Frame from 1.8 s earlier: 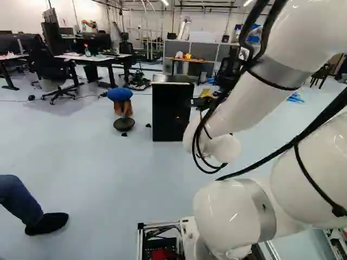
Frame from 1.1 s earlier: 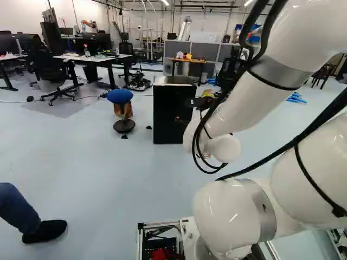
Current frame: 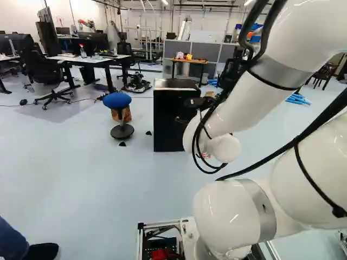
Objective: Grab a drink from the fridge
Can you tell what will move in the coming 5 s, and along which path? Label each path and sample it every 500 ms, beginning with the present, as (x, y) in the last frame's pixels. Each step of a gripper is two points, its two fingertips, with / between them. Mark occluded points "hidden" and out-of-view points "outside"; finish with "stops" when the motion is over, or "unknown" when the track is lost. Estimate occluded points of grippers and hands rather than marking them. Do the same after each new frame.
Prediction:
black mini fridge door: (176, 121) (179, 123) (182, 126) (185, 128) (187, 131) (184, 133) (184, 136) (187, 138) (190, 140) (192, 142) (192, 142)

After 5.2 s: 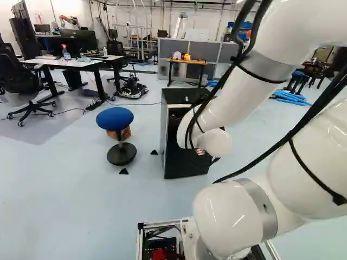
robot's right gripper: (173, 116)/(197, 116) (169, 111)/(191, 112) (162, 108)/(184, 109) (160, 110)/(182, 111) (160, 113)/(181, 116) (160, 116)/(181, 119) (160, 116)/(180, 120) (160, 116)/(180, 120) (160, 115)/(180, 120) (161, 114)/(180, 119) (165, 111)/(183, 117)

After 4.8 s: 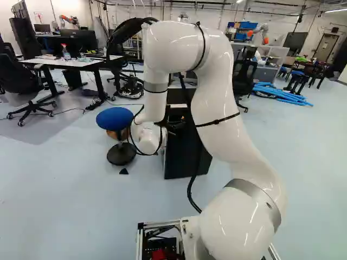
black mini fridge door: (192, 142) (192, 142) (192, 142) (192, 142) (192, 142) (193, 144) (194, 146) (195, 147) (196, 148) (198, 151) (200, 154)
robot's right gripper: (163, 112)/(182, 117) (166, 111)/(184, 116) (168, 110)/(186, 116) (169, 109)/(188, 116) (171, 110)/(189, 116) (172, 110)/(190, 117) (172, 112)/(191, 119) (173, 114)/(192, 121) (176, 116)/(196, 123) (181, 120)/(201, 127) (186, 124)/(208, 132)

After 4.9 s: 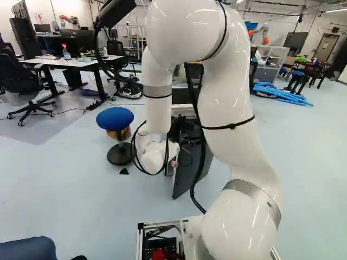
black mini fridge door: (200, 153) (204, 156) (208, 159) (212, 162) (218, 164) (224, 165) (229, 164) (234, 163) (238, 163) (243, 161) (246, 159)
robot's right gripper: (185, 123)/(207, 131) (192, 129)/(215, 137) (200, 134)/(225, 143) (212, 139)/(239, 150) (223, 146)/(250, 162) (236, 148)/(260, 169) (243, 147)/(262, 170) (252, 145)/(265, 170) (261, 146)/(268, 170) (268, 147)/(271, 170) (277, 144)/(277, 167)

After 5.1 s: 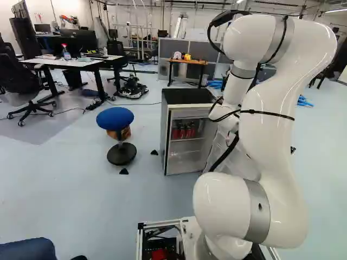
robot's right gripper: (279, 144)/(278, 166) (280, 142)/(281, 164) (273, 138)/(283, 162) (258, 133)/(277, 154) (240, 129)/(264, 146) (223, 127)/(247, 139) (209, 124)/(232, 132) (194, 127)/(217, 131) (186, 132)/(208, 134) (186, 136)/(207, 138) (185, 140)/(206, 142)

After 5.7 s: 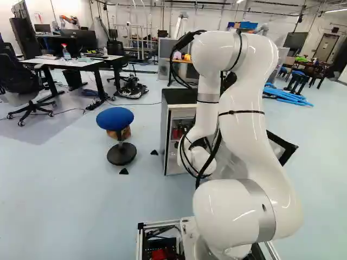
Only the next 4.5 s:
robot's right gripper: (178, 142)/(198, 142) (173, 143)/(192, 142) (176, 144)/(194, 144) (178, 143)/(195, 144) (179, 140)/(196, 140) (180, 137)/(196, 138) (178, 137)/(193, 136) (174, 137)/(188, 135) (172, 139)/(186, 136) (172, 137)/(185, 134)

